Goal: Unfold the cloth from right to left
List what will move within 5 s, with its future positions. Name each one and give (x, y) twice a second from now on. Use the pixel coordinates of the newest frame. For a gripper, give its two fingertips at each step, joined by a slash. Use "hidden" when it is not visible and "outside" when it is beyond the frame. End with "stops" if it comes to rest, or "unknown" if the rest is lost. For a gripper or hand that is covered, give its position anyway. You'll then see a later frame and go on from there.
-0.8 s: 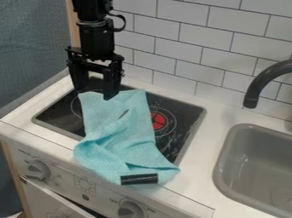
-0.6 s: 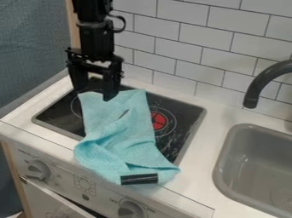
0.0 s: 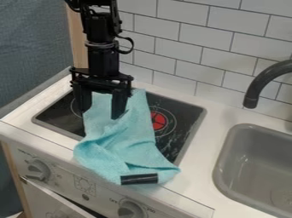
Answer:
light blue cloth: (123, 140) (123, 140) (123, 139) (123, 138) (120, 137) (117, 135) (105, 139) (94, 144) (91, 145) stops
black robot gripper: (83, 112)/(115, 119) (101, 118)/(130, 127) (109, 124)/(127, 131) (110, 127)/(119, 132) (86, 112)/(95, 116) (62, 98)/(71, 101) (39, 112)/(49, 115) (18, 131)/(33, 134) (10, 134)/(40, 138) (9, 125)/(47, 129) (19, 101)/(58, 105)

